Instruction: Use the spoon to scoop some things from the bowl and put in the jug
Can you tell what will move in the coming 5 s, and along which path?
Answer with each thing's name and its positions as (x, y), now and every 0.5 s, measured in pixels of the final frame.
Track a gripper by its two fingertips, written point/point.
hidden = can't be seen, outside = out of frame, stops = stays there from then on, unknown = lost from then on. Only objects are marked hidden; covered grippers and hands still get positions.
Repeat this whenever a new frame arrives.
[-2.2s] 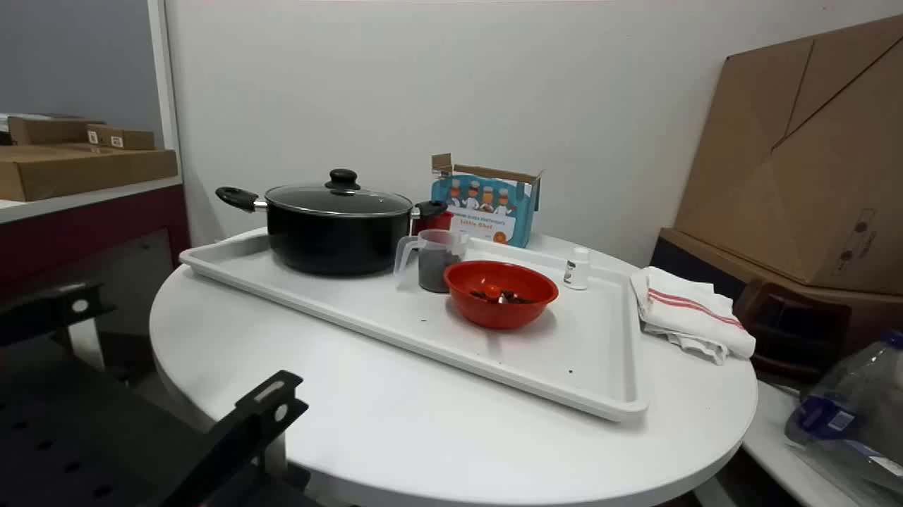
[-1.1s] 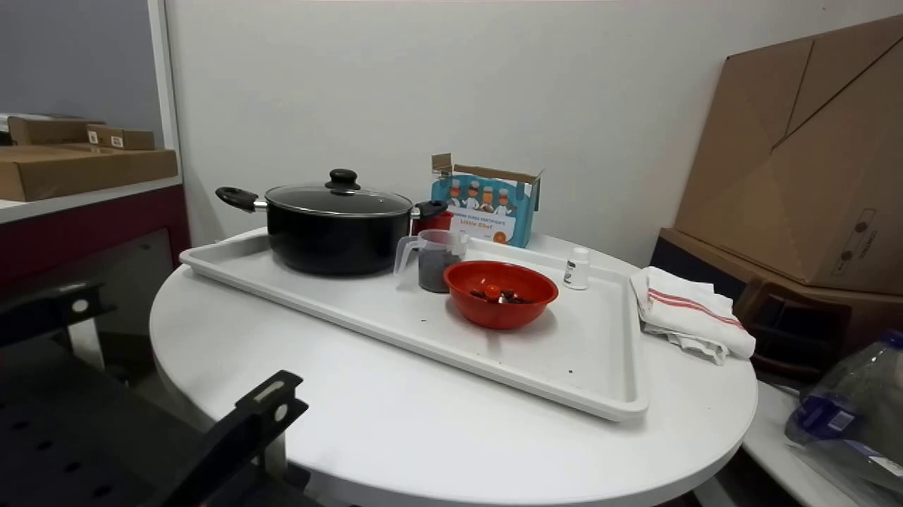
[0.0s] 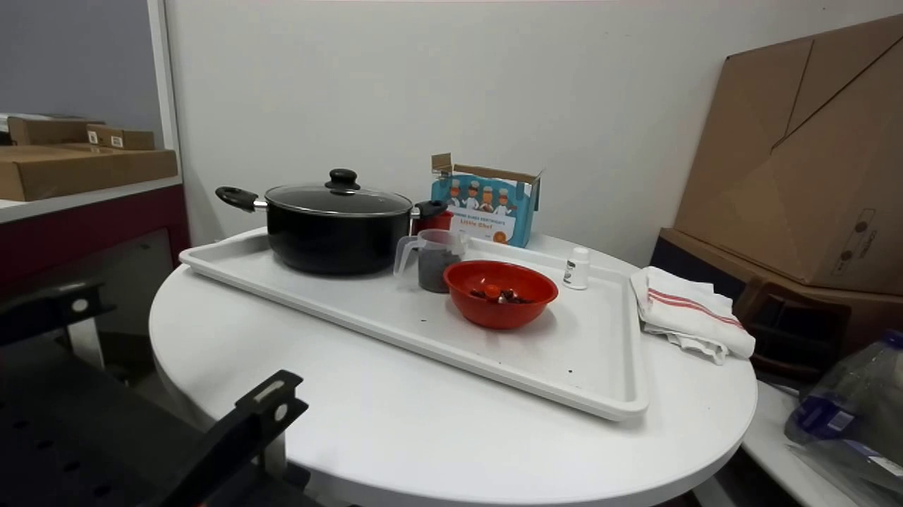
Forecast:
gripper: outside outside outside outside outside/(535, 2) (637, 88)/(546, 91) (582, 147)/(499, 138) (569, 202)/(489, 188) (546, 241)/(471, 224) (553, 259)/(480, 243) (543, 282)/(472, 264)

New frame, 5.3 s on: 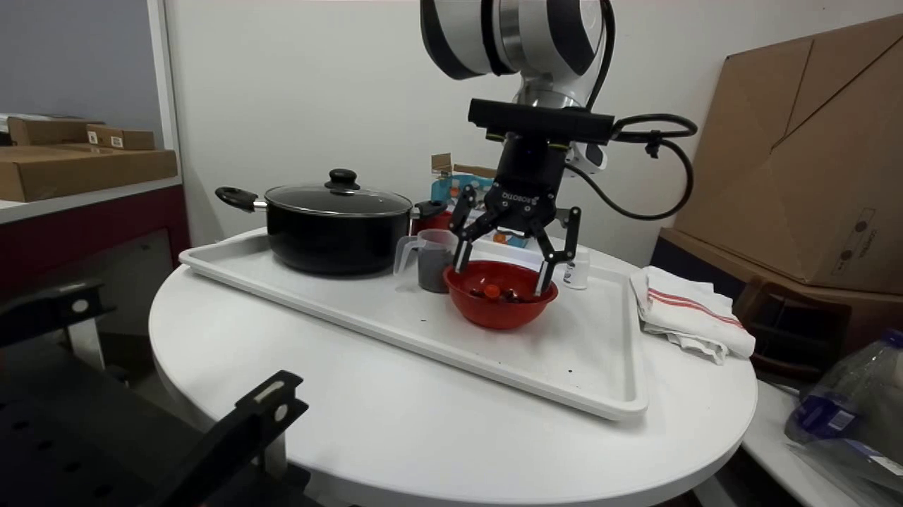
red-handled metal spoon: (495, 294) (495, 294) (495, 294) (496, 294) (491, 289) (480, 270) (470, 251) (475, 232) (478, 231) (471, 234) (466, 243)
gripper: (533, 293)/(462, 274) (519, 300)/(452, 281) (505, 303)/(477, 296) (501, 303)/(486, 299) (495, 291)/(480, 287) (487, 273)/(470, 268) (474, 234)/(458, 226) (470, 208)/(458, 198) (470, 207)/(462, 196) (457, 194)/(452, 182) (457, 205)/(453, 194)

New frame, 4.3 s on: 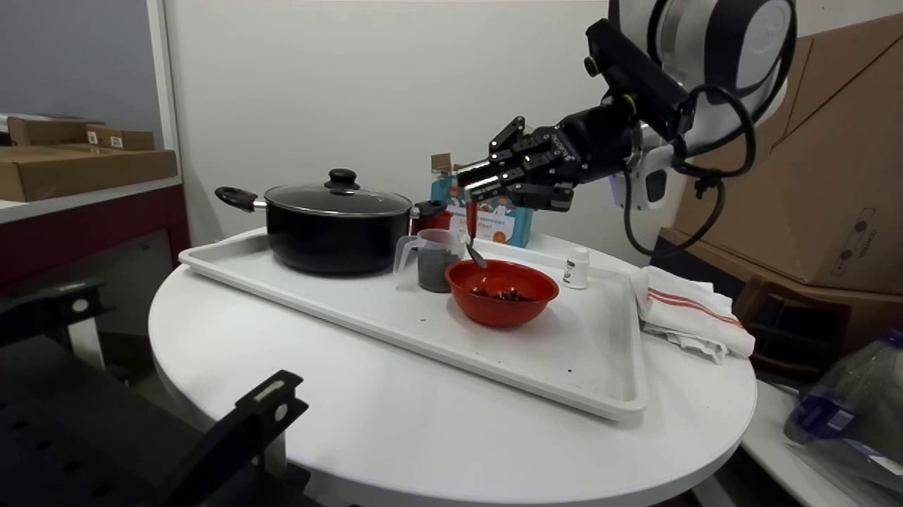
red-handled metal spoon: (473, 232) (467, 238) (466, 254) (486, 263) (506, 272) (526, 281) (549, 296) (549, 297) (541, 292) (527, 283) (509, 270)
red bowl: (502, 293) (502, 293) (502, 293) (508, 297) (514, 301) (521, 304) (546, 302) (554, 300) (554, 298) (551, 295) (544, 291)
gripper: (461, 198)/(456, 186) (456, 198)/(452, 187) (454, 213)/(451, 202) (467, 231)/(464, 219) (497, 244)/(490, 234) (524, 264)/(510, 256) (558, 293)/(541, 288) (569, 316)/(552, 313) (562, 306)/(546, 303) (532, 277)/(517, 274) (515, 267)/(500, 263)

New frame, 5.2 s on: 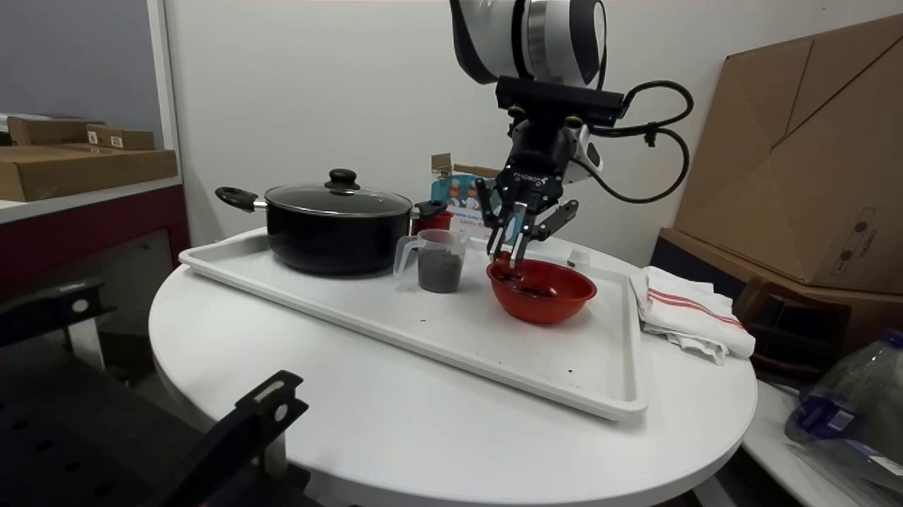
red-handled metal spoon: (505, 266) (509, 257) (529, 254) (519, 248) (487, 230) (459, 220) stops
gripper: (510, 265)/(495, 261) (510, 256)/(495, 251) (527, 256)/(512, 251) (518, 251)/(504, 245) (489, 230)/(475, 225) (460, 213)/(447, 208) (445, 216)/(432, 211) (460, 221)/(445, 215) (467, 220)/(452, 215) (462, 215)/(447, 212) (471, 213)/(455, 211)

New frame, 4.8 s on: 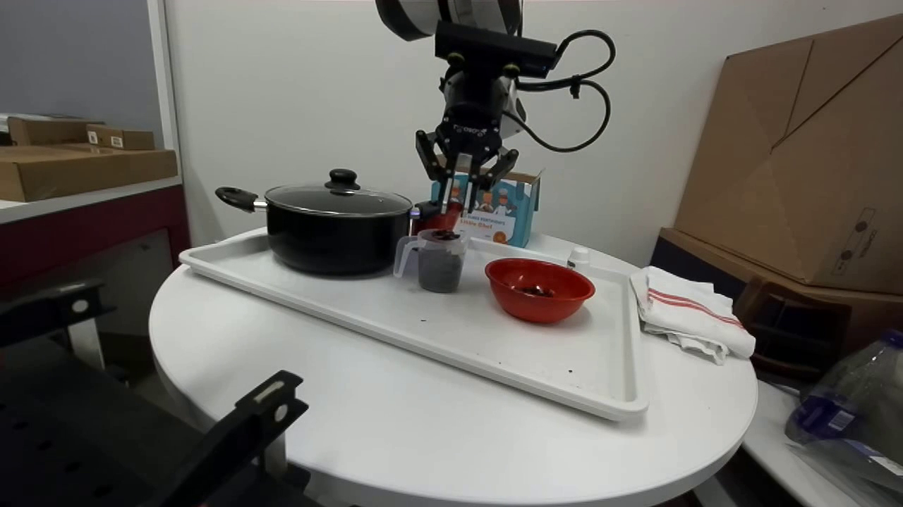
red-handled metal spoon: (449, 224) (461, 224) (463, 218) (465, 213) (474, 208) (478, 206) (481, 202) (487, 198) (492, 196) (487, 195) (494, 186)
gripper: (464, 213)/(449, 210) (479, 215)/(464, 213) (475, 211)/(460, 210) (480, 196)/(465, 196) (501, 181)/(486, 182) (508, 174)/(494, 176) (511, 167)/(497, 169) (515, 158)/(503, 160) (528, 149)/(517, 152) (520, 149)/(510, 152) (529, 136)/(521, 140)

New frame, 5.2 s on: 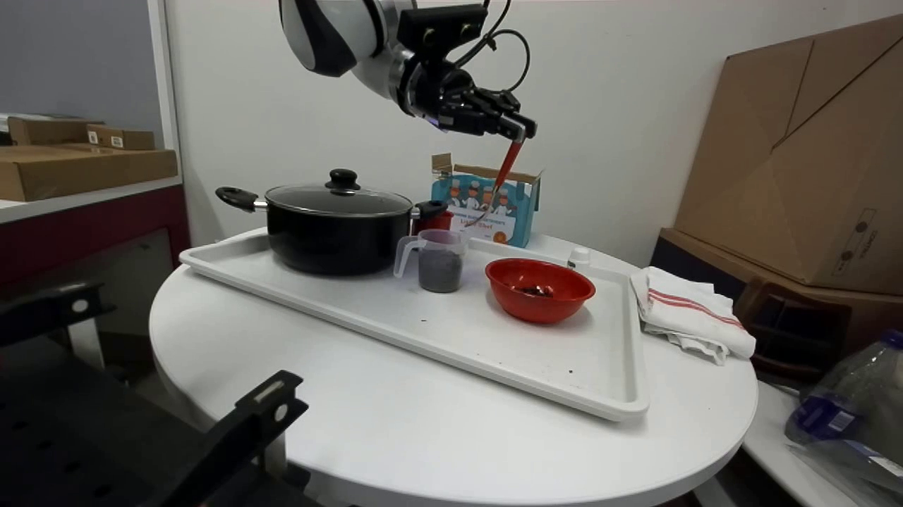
red-handled metal spoon: (499, 180) (543, 168) (556, 204) (540, 238) (537, 252) (535, 265) (538, 280) (539, 285) stops
gripper: (535, 130)/(526, 133) (584, 117)/(570, 121) (585, 171)/(566, 173) (562, 211)/(545, 211) (557, 226)/(540, 224) (542, 248)/(527, 245) (553, 273)/(538, 269) (556, 283)/(534, 278) (564, 275)/(505, 262) (573, 200)/(509, 200) (565, 139)/(505, 140)

